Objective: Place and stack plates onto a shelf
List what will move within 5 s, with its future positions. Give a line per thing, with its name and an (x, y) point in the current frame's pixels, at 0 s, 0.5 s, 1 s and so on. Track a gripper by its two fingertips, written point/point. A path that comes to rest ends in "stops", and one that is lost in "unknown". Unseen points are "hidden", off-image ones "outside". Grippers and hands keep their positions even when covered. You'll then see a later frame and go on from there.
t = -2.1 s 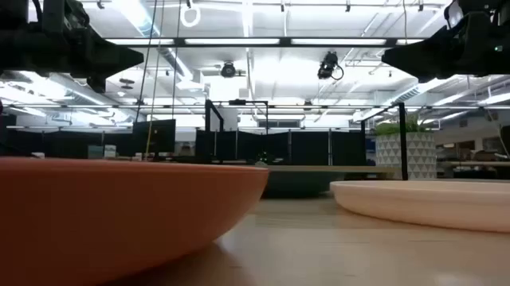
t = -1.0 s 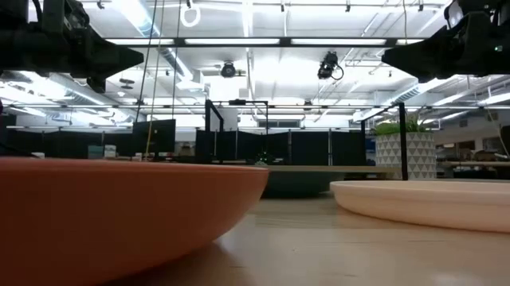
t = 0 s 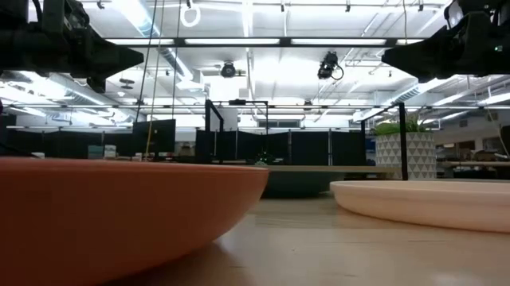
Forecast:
dark green plate: (292, 184) (292, 184) (292, 184) (292, 184) (292, 184) (292, 184) (282, 170) (305, 132) (332, 138) (345, 155) (346, 157)
robot's left gripper: (144, 59)/(143, 58) (143, 46)/(143, 44) (128, 13)/(127, 11) (144, 15)/(143, 14) (171, 32)/(168, 25) stops
robot's right gripper: (383, 55)/(381, 59) (388, 28)/(385, 34) (373, 48)/(371, 54) (357, 106)/(353, 108) (350, 156)/(336, 151) (348, 186)/(332, 178) (343, 177)/(342, 177) (344, 112)/(343, 112) (352, 145)/(351, 144) (360, 159)/(360, 158) (355, 150)/(349, 142)

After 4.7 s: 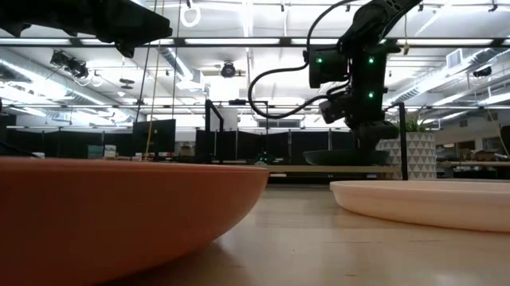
blue plate: hidden hidden hidden hidden hidden (116, 167) (187, 132) (272, 115) (325, 126) (342, 144) (345, 153)
robot's right gripper: (363, 159)/(361, 154) (331, 143)/(319, 137) (279, 113)/(263, 102) (243, 155)/(223, 141) (216, 187)/(193, 168) (192, 187)/(188, 182) (239, 145)/(236, 144) (305, 102)/(304, 101) (332, 125)/(332, 124) (343, 133)/(342, 131) (350, 123)/(345, 124)

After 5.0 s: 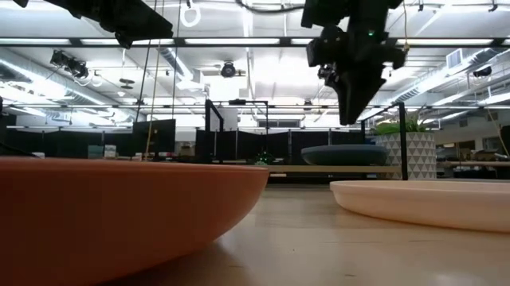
peach plate: (450, 205) (450, 205) (450, 205) (451, 203) (407, 152) (360, 96) (347, 82) (345, 85) (341, 76) (308, 90) (295, 102)
robot's left gripper: (173, 34)/(172, 28) (173, 34)/(173, 27) (173, 34)/(173, 27) (173, 34)/(173, 27) (171, 5)/outside (217, 54)/(211, 62) (266, 62)/(262, 85) (302, 84)/(294, 110) (300, 92)/(298, 98) (280, 100)/(278, 105) (276, 107)/(277, 111)
robot's right gripper: (350, 123)/(345, 124) (371, 142)/(357, 146) (382, 170)/(370, 171) (402, 191)/(396, 191) (354, 165)/(354, 165) (330, 110)/(330, 110) (327, 107)/(327, 107) (325, 107)/(325, 107) (323, 102)/(322, 105) (325, 66)/(324, 72) (331, 50)/(331, 55)

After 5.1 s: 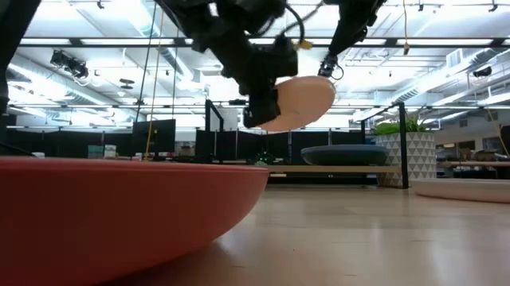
peach plate: (293, 103) (266, 127) (264, 144) (265, 156) stops
robot's left gripper: (279, 110)/(279, 114) (254, 131)/(255, 135) (254, 145)/(254, 156) (263, 133)/(265, 140) (272, 140)/(273, 146) (269, 151)/(269, 159) (264, 150)/(265, 159) (261, 142)/(261, 151) (228, 133)/(220, 135) (143, 159)/(133, 161) (115, 152)/(113, 156)
robot's right gripper: (331, 50)/(331, 55) (336, 48)/(336, 54) (335, 47)/(334, 53) (335, 45)/(334, 50) (334, 43)/(333, 49) (332, 45)/(331, 50) (332, 45)/(331, 50) (334, 46)/(333, 51) (362, 87)/(359, 92) (357, 99)/(353, 101) (340, 90)/(335, 90)

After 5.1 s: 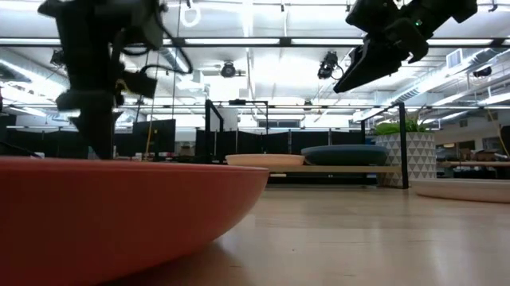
dusty pink plate: hidden hidden hidden hidden (250, 89) (266, 101) (268, 127) (263, 146) (262, 152) stops
robot's left gripper: (110, 159)/(108, 163) (109, 183)/(107, 188) (108, 181)/(108, 181) (176, 94)/(176, 94) (240, 80)/(240, 80) (267, 99)/(267, 99) (267, 132)/(266, 132) (263, 138)/(263, 138) (268, 134)/(268, 136) (229, 135)/(219, 125) (187, 168)/(169, 155)
robot's right gripper: (339, 90)/(335, 91) (343, 98)/(338, 100) (344, 100)/(340, 102) (343, 98)/(339, 101) (342, 97)/(338, 100) (349, 95)/(345, 98) (355, 89)/(351, 91) (357, 89)/(354, 92) stops

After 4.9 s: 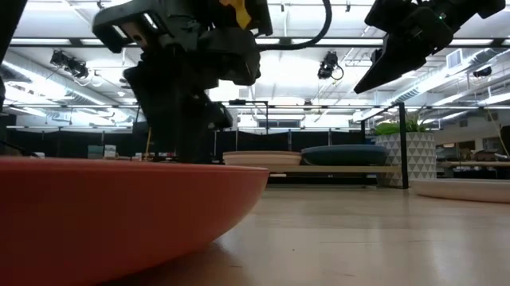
red plate: (88, 216) (80, 217) (75, 218) (73, 218) (75, 218) (80, 178) (168, 137) (235, 111) (249, 92) (256, 75) (267, 65)
robot's left gripper: (189, 164)/(171, 151) (165, 184)/(147, 169) (153, 163)/(131, 144) (141, 177)/(119, 158) (142, 186)/(126, 175) (139, 183)/(138, 183) (218, 133)/(218, 133) (232, 135)/(232, 134) (239, 116)/(239, 116) (242, 112)/(242, 112) (252, 89)/(254, 79)
robot's right gripper: (359, 88)/(356, 91) (359, 88)/(355, 91) (358, 88)/(355, 90) (357, 87)/(354, 90) (356, 86)/(353, 88) (355, 85)/(352, 87) (359, 86)/(355, 88) (350, 102)/(340, 92) (315, 106)/(301, 78) (300, 94)/(293, 77) (305, 91)/(302, 83)

